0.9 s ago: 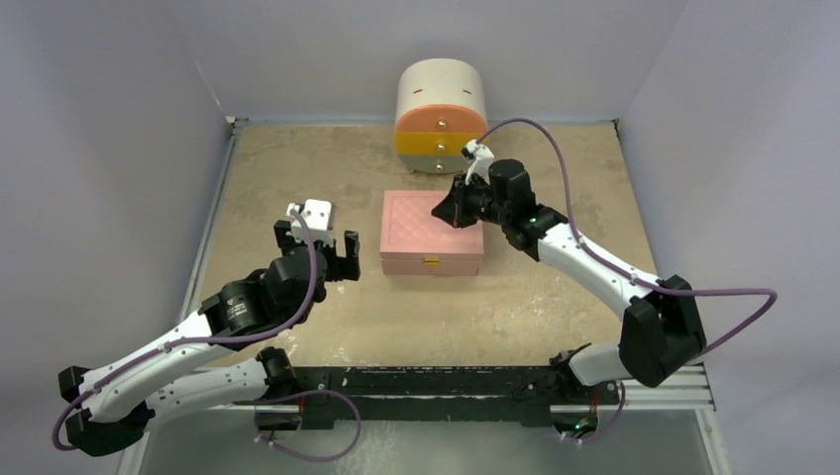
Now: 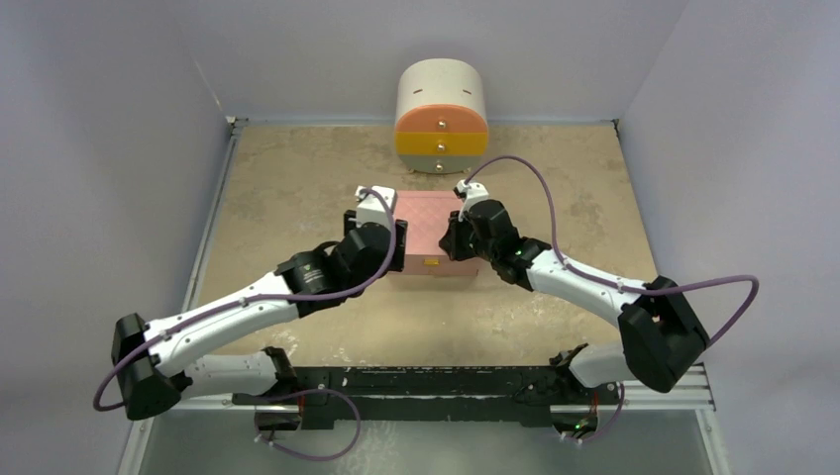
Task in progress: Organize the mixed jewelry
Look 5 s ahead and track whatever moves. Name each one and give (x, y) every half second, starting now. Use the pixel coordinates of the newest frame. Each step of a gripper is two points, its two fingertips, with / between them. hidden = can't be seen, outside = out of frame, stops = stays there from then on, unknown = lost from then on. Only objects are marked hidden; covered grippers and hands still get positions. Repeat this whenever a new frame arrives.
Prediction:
robot's left gripper: (372, 235)/(400, 241) (411, 241)/(413, 241) (414, 245)/(415, 246) (414, 247)/(415, 248) (415, 248)/(416, 248) (415, 249)/(416, 249) (414, 250)/(416, 250) (414, 250)/(416, 250) (410, 256)/(415, 256) (387, 224)/(417, 226) (309, 211)/(344, 204)
robot's right gripper: (442, 244)/(442, 244) (451, 248)/(451, 248) (454, 252)/(454, 252) (438, 217)/(438, 217) (446, 289)/(446, 289) (447, 245)/(447, 245) (439, 208)/(439, 208) (433, 235)/(433, 235) (444, 237)/(446, 237) (486, 210)/(519, 211) (523, 218)/(560, 229)

